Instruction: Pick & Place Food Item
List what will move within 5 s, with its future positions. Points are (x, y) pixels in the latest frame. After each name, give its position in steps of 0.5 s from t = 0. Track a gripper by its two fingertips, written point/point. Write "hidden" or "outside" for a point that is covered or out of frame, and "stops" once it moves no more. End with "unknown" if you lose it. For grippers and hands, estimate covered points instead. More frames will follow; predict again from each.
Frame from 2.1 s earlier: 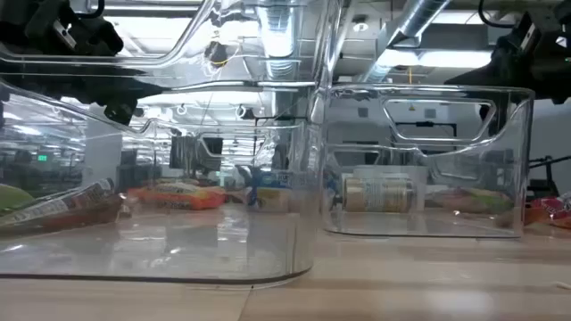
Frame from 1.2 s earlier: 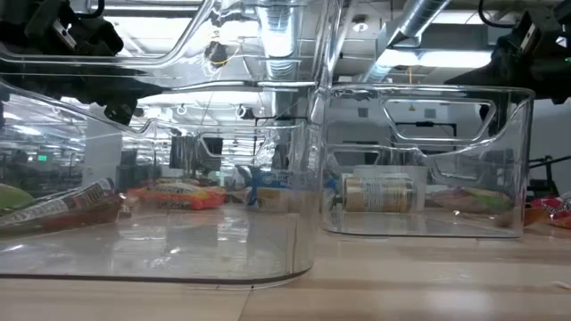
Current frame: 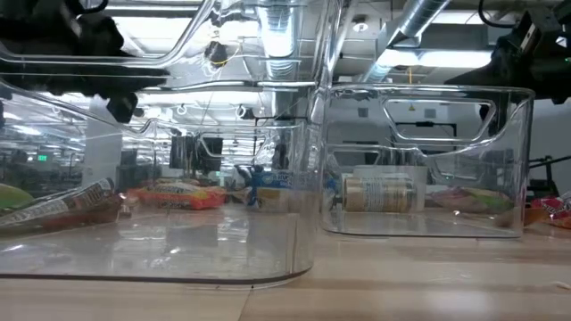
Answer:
robot's left gripper: (172, 59)/(172, 59) outside outside outside outside outside outside outside stops
robot's right gripper: (443, 89)/(443, 91) (443, 89)/(443, 91) (446, 44)/(446, 46) outside outside outside (465, 53)/(483, 51) (477, 139)/(491, 139) (466, 169)/(480, 166) (454, 186)/(468, 182) (472, 194)/(480, 188)

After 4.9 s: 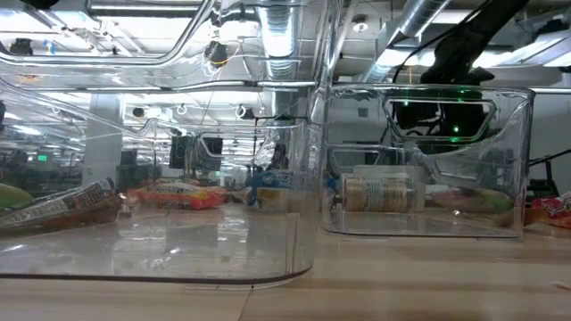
pink and green ramen packet: (471, 202) (474, 193) (476, 135) (443, 70) (385, 24) hidden hidden hidden hidden hidden hidden
robot's right gripper: (470, 196)/(480, 188) (489, 170)/(489, 170) (497, 108)/(497, 108) (439, 25)/(439, 25) outside outside outside stops

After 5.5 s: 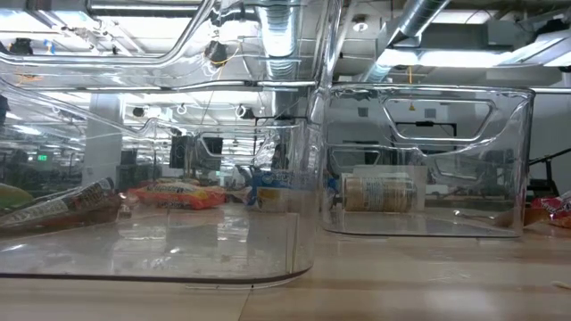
pink and green ramen packet: hidden hidden hidden (252, 12) (221, 35) (238, 82) (227, 114) (227, 142) (222, 158) (197, 166) (185, 195)
robot's left gripper: outside outside outside outside outside (229, 1)/(229, 1) (235, 34)/(235, 34) (215, 79)/(215, 79) (214, 83)/(215, 78) (225, 62)/(226, 38) (223, 24)/(222, 4)

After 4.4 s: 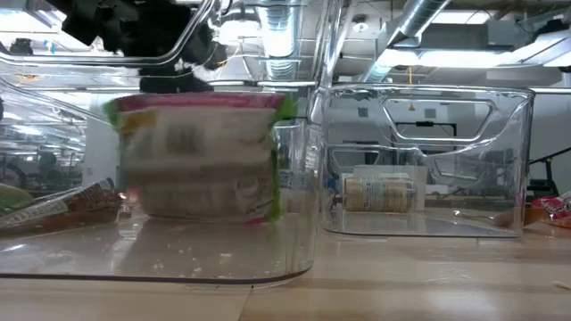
pink and green ramen packet: (200, 158) (188, 187) (183, 201) stops
pink and green ramen packet: (7, 199) (7, 199) (7, 199) (7, 199) (7, 199) (7, 199) (7, 199) (7, 198) (10, 192) (22, 155) (70, 86)
robot's left gripper: (219, 76)/(222, 55) (228, 30)/(227, 10) (136, 69)/(131, 42) (58, 126)/(38, 103) (46, 180)/(25, 164) (45, 195)/(25, 180) (47, 194)/(29, 179) (40, 189)/(36, 185) (56, 177)/(56, 177) (88, 108)/(88, 108) outside

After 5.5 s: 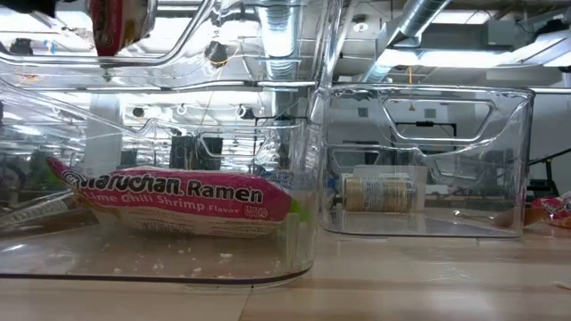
pink and green ramen packet: (183, 201) (183, 201) (182, 194) (185, 187) stops
pink and green ramen packet: (120, 12) (208, 56) (211, 103) (219, 130) (229, 136) (229, 136) (229, 136) (229, 136) (229, 136) (230, 144) (229, 157)
robot's left gripper: outside outside (270, 38)/(270, 38) (262, 38)/(263, 37) (264, 11)/outside outside outside outside outside outside outside
robot's right gripper: outside outside outside outside outside outside (321, 6)/(320, 36) outside outside (242, 69)/(242, 69) (265, 127)/(265, 127)

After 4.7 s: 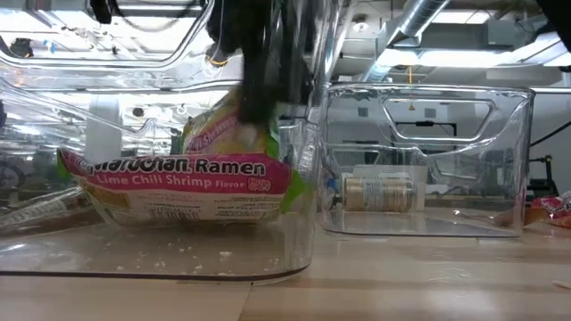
pink and green ramen packet: (230, 149) (230, 162) (232, 169) stops
robot's left gripper: outside outside outside outside (198, 43)/(206, 26) (193, 128)/(210, 115) (168, 169)/(186, 158) (155, 188)/(175, 179) (164, 184)/(181, 175) (157, 184)/(168, 180) (160, 183)/(167, 180)
robot's right gripper: (258, 119)/(258, 119) (263, 129)/(263, 129) (263, 128)/(263, 128) outside outside outside outside outside stops

